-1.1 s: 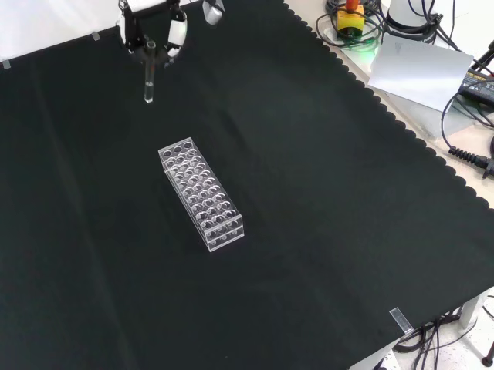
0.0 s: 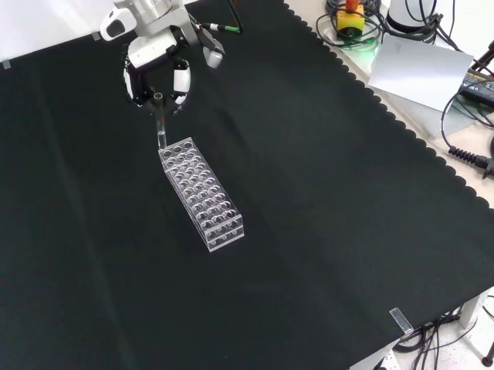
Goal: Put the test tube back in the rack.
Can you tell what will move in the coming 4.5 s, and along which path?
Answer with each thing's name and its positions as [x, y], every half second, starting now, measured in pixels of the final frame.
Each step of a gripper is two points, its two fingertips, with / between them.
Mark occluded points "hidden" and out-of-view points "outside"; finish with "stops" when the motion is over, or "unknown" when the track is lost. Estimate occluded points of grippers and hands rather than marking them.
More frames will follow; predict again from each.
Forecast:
clear test tube: [161, 122] [164, 129] [167, 134] [169, 138] [168, 139] [166, 142] [168, 148] [171, 155] [172, 159] [172, 161]
robot gripper: [151, 106]/[168, 107] [155, 115]/[172, 114] [157, 121]/[174, 119] [160, 125]/[177, 124] [159, 127]/[175, 125] [155, 131]/[171, 129] [157, 138]/[173, 136] [160, 146]/[176, 143] [152, 150]/[178, 146] [139, 153]/[180, 146]

